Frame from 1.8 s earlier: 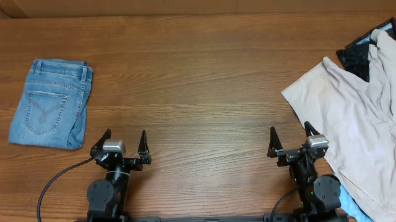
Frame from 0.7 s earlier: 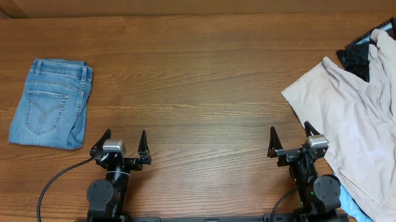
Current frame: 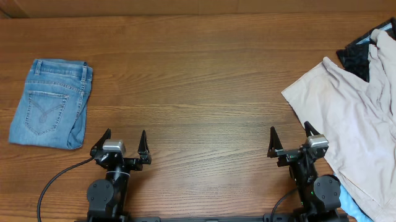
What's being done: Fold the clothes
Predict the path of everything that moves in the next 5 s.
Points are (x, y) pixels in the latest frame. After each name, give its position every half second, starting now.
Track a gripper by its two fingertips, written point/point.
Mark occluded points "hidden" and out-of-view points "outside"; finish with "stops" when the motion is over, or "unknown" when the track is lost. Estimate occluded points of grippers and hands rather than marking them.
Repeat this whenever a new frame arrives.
beige shorts: (358, 121) (358, 121) (358, 121) (358, 121) (358, 121) (355, 117) (346, 109) (314, 98) (302, 96) stops
robot's left gripper: (111, 130)/(143, 131) (108, 131)/(142, 132) (110, 121)/(143, 121) (118, 116)/(150, 116) (119, 117)/(150, 116) (119, 116)/(150, 116) (119, 115)/(150, 115) (119, 113)/(150, 113) (120, 115)/(150, 110) stops
robot's right gripper: (272, 128)/(305, 123) (280, 126)/(314, 123) (281, 110)/(315, 112) (285, 104)/(315, 108) (289, 108)/(315, 110) (305, 111)/(305, 111) (274, 63)/(275, 63) (220, 45)/(225, 44) (230, 65)/(261, 60) (255, 123)/(287, 123) (248, 144)/(277, 145)

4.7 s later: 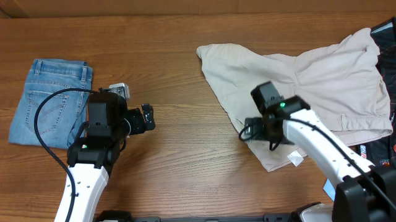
beige shorts: (302, 96) (300, 96) (299, 96) (249, 91) (249, 91) (249, 91) (248, 91) (235, 90) (204, 90) (179, 91) (177, 96)
robot's left gripper: (121, 114)/(151, 109) (121, 114)/(151, 108) (121, 110)/(151, 105) (123, 112)/(153, 107) (142, 125)/(169, 120) (162, 130)/(185, 127) (177, 131)/(178, 131) (146, 104)/(146, 104) (96, 92)/(123, 77) (142, 147)/(167, 138) (160, 162)/(160, 162)
robot's right gripper: (251, 137)/(281, 138) (256, 145)/(271, 146) (244, 136)/(247, 136) (192, 122)/(220, 115) (234, 108)/(266, 106) (255, 103)/(288, 105) stops

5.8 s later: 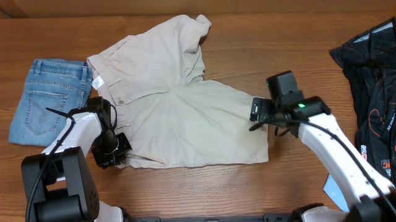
beige shorts: (174, 105) (174, 106) (174, 106) (180, 109) (180, 109) (180, 109) (180, 109) (180, 109) (182, 109) (189, 106) (197, 104)
robot's left gripper: (122, 164)/(122, 164) (118, 165)/(119, 165) (116, 166)/(116, 166) (111, 168)/(111, 168) (91, 150)/(114, 137) (123, 94)/(144, 90) (127, 82)/(148, 79) (125, 89)/(145, 86) (124, 90)/(145, 87) (126, 90)/(144, 87) (128, 90)/(142, 87)
robot's right gripper: (256, 110)/(286, 115) (252, 102)/(273, 105) (271, 98)/(271, 98) (279, 104)/(289, 106) (277, 91)/(293, 94) (247, 82)/(263, 83) (231, 65)/(245, 67) (215, 70)/(228, 70) (207, 65)/(218, 65) (217, 67)/(217, 67) (252, 60)/(258, 61)

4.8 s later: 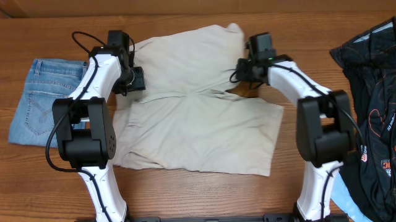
beige shorts: (193, 104) (199, 104) (199, 104) (200, 104) (202, 103) (203, 103) (206, 104) (209, 104) stops
robot's left gripper: (128, 90)/(142, 87) (127, 90)/(143, 87) (133, 81)/(149, 78) (137, 79)/(154, 76) (137, 80)/(154, 77) (137, 81)/(154, 77) (137, 81)/(154, 77) (137, 81)/(154, 77) (137, 81)/(154, 77) (136, 80)/(154, 77) (145, 94)/(159, 90)
robot's right gripper: (243, 71)/(243, 71) (259, 59)/(269, 61) (265, 57)/(274, 59) (241, 56)/(253, 58) (241, 62)/(242, 63) (266, 62)/(266, 62) (279, 80)/(283, 82) (283, 72)/(291, 74) (267, 83)/(271, 84) (274, 74)/(284, 75) (277, 71)/(291, 73)

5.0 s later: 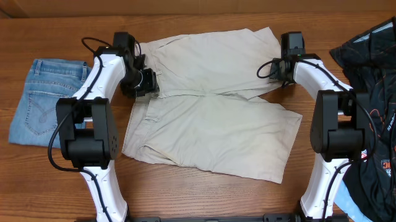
beige shorts: (211, 104) (211, 104) (211, 104) (210, 104) (206, 105) (200, 105) stops
robot's left gripper: (146, 94)/(158, 90) (152, 97)/(156, 96) (155, 100)/(156, 99) (150, 98)/(150, 98) (143, 100)/(143, 100) (132, 102)/(134, 102) (110, 89)/(126, 84) (102, 84)/(121, 80) (107, 112)/(128, 107) (111, 148)/(132, 138) (109, 161)/(129, 148)
robot's right gripper: (277, 71)/(291, 73) (276, 72)/(294, 74) (286, 80)/(308, 85) (284, 104)/(306, 110) (286, 123)/(307, 131) (286, 123)/(307, 131) (288, 115)/(310, 124) (294, 109)/(321, 120) (286, 124)/(314, 134) (261, 162)/(285, 173) (252, 174)/(268, 188)

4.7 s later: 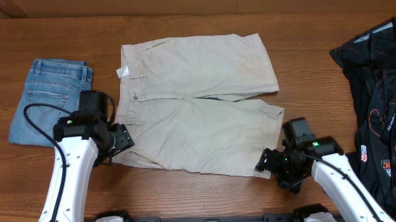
beige shorts: (197, 105) (197, 105) (197, 105) (197, 105) (197, 105) (197, 105) (198, 106) (195, 111) (188, 122) (184, 129) (184, 129)
robot's left gripper: (106, 156)/(127, 143) (112, 164)/(131, 150) (112, 164)/(132, 150) (113, 166)/(132, 153) (111, 171)/(133, 153) (114, 167)/(132, 150) (123, 163)/(123, 163) (118, 159)/(118, 159) (113, 180)/(113, 180) (111, 172)/(111, 171) (111, 169)/(112, 168)
robot's right gripper: (256, 170)/(278, 184) (253, 175)/(265, 187) (257, 172)/(266, 182) (262, 173)/(266, 177) (263, 173)/(265, 176) (263, 173)/(265, 176) (263, 174)/(265, 177) (275, 156)/(278, 159) (291, 150)/(294, 153) (286, 169)/(292, 174) (262, 182)/(272, 190)

